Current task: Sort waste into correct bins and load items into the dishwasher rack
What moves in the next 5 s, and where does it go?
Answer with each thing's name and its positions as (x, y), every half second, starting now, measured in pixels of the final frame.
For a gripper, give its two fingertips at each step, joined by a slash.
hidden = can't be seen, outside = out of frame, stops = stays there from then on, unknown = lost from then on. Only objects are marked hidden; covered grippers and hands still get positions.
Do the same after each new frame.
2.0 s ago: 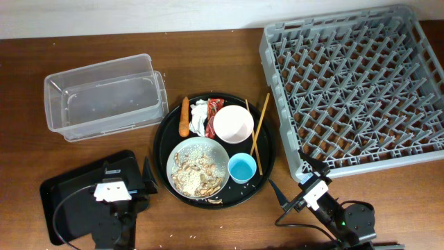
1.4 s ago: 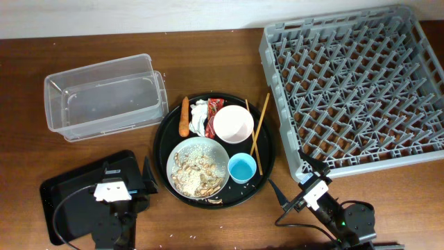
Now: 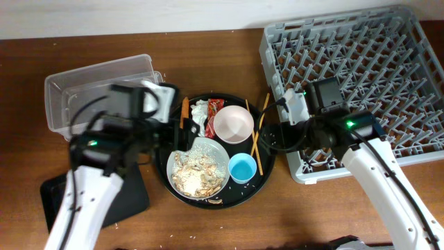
blue cup: (242, 168) (243, 169) (241, 113) (233, 104) (232, 101) (264, 110) (333, 130) (373, 142) (369, 149) stops
pink bowl: (233, 124) (233, 124) (233, 124) (233, 124) (233, 124) (233, 124) (233, 124) (233, 124) (233, 124) (233, 124) (239, 118)
robot's left gripper: (167, 123)/(196, 128) (230, 162)/(243, 170) (230, 111)/(230, 111) (232, 106)/(232, 106) (224, 99)/(224, 99) (223, 88)/(228, 99) (220, 86)/(229, 99) (219, 86)/(229, 98) (220, 93)/(240, 107) (177, 111)/(199, 114) (66, 117)/(115, 105)
robot's right gripper: (261, 140)/(291, 135) (305, 123)/(337, 138) (285, 128)/(310, 131) (264, 121)/(258, 96) (246, 121)/(240, 93) (244, 106)/(242, 91) (378, 114)/(391, 127) (370, 132)/(387, 149) (316, 103)/(338, 109) (255, 117)/(269, 117) (247, 126)/(248, 126)

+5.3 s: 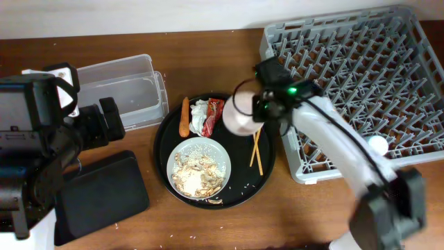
pink bowl: (243, 114) (365, 78) (352, 82) hidden hidden (334, 99) hidden (334, 99) (334, 99) hidden (334, 99)
wooden chopstick: (259, 129) (259, 129) (259, 129) (259, 129) (259, 131) (262, 131) (286, 122) (295, 119) (295, 116) stops
wooden chopstick: (254, 138) (254, 138) (254, 138) (254, 138) (254, 138) (254, 138) (254, 138) (254, 138) (254, 140) (277, 117) (293, 107)
robot's right gripper: (265, 113)/(265, 113) (370, 81)/(371, 81) (370, 90)/(370, 90) (336, 99)/(364, 99) (250, 125)/(264, 125) (261, 127)/(261, 127) (293, 89)/(294, 89) (239, 117)/(255, 112) (250, 134)/(251, 134) (297, 79)/(297, 79) (280, 87)/(313, 75)

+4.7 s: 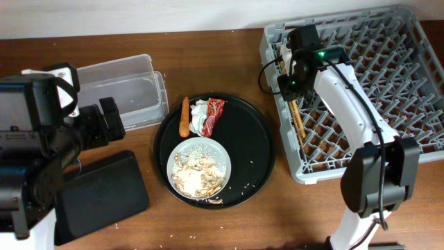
red wrapper: (213, 117) (213, 117) (213, 117) (213, 117) (213, 117) (213, 117) (213, 118) (191, 110) (136, 88) (133, 97) (135, 103)
robot's left gripper: (66, 120)/(116, 109) (67, 120)/(116, 109) (66, 120)/(116, 109) (67, 121)/(116, 109) (67, 121)/(116, 109) (154, 101)/(181, 99) (208, 112)/(221, 115) (216, 118)/(216, 118) (125, 73)/(125, 73) (171, 85)/(188, 82) (199, 122)/(199, 122)
robot's right gripper: (287, 91)/(296, 88) (302, 128)/(343, 108) (320, 140)/(367, 126) (291, 158)/(327, 147) stops

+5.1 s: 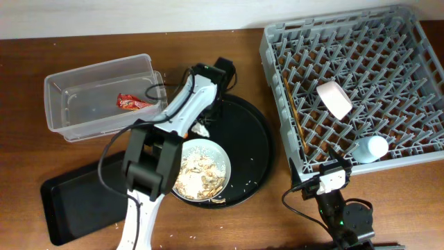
crumpled white napkin: (201, 120) (121, 99) (121, 98) (121, 98) hidden (121, 98) stops
carrot: (183, 119) (182, 119) (182, 119) (165, 130) (138, 146) hidden (66, 209) stops
grey plate: (198, 170) (198, 170) (198, 170) (198, 170) (198, 170) (198, 170) (198, 170) (196, 168) (176, 153) (157, 138) (121, 162)
rice and food scraps: (198, 176) (198, 176) (198, 176) (198, 176) (198, 176) (198, 176) (198, 176) (196, 174) (175, 157) (153, 140) (119, 174)
round black tray: (214, 151) (214, 151) (214, 151) (214, 151) (214, 151) (214, 151) (214, 151) (214, 151) (218, 148) (222, 144) (223, 144)
robot's left gripper: (201, 123)/(201, 123) (110, 89)/(141, 77) (173, 128)/(190, 128) (175, 115)/(183, 115) (122, 187)/(130, 182) (146, 170)/(170, 163) (222, 158)/(239, 165) (222, 163)/(230, 167) (227, 152)/(227, 152) (208, 146)/(208, 146) (150, 159)/(150, 159)

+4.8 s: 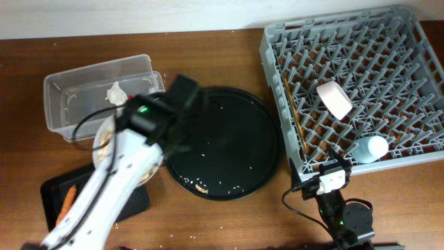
grey plate: (128, 149) (110, 181) (106, 172) (151, 125) (196, 79) (237, 45) (263, 60) (288, 75) (298, 81) stops
rice and food scraps: (126, 155) (108, 203) (108, 207) (108, 205) (108, 203) stops
robot's left gripper: (166, 143)/(166, 143) (137, 165)/(137, 165) (128, 163)/(128, 163) (112, 164)/(112, 164) (130, 149)/(130, 149) (251, 61)/(251, 61) (298, 75)/(298, 75) (246, 78)/(268, 71) (103, 155)/(151, 162) (89, 169)/(136, 166) (102, 171)/(140, 164)

